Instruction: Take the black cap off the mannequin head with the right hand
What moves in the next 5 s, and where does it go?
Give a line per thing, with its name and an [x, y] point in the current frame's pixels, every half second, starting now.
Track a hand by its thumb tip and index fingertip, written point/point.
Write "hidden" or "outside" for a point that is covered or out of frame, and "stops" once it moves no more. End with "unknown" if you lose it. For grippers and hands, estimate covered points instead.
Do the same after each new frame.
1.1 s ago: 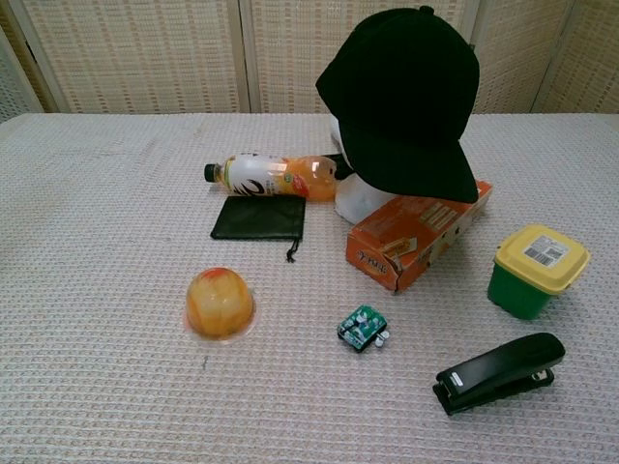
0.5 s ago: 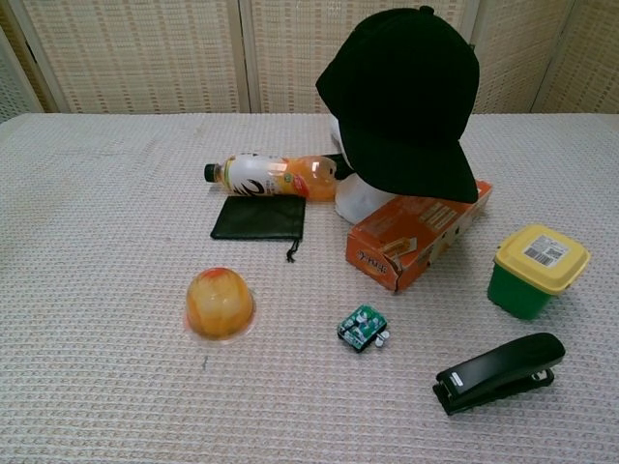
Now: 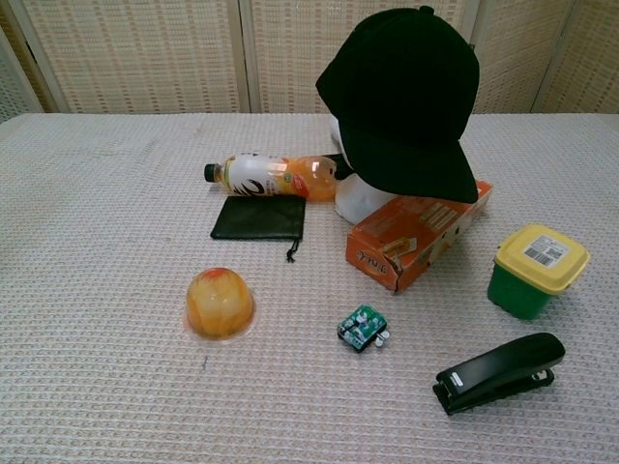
black baseball cap: [401, 102] [401, 102] [401, 103] [399, 98] [404, 71] [427, 53] [457, 41] [507, 57] [559, 113] [543, 160] [525, 164]
right robot hand: outside [516, 226]/[517, 173] [454, 219]/[460, 172] [444, 199]/[453, 162] [486, 143]/[480, 118] [509, 68]/[502, 44] [507, 26]/[499, 5] outside outside outside [577, 201]/[563, 171]

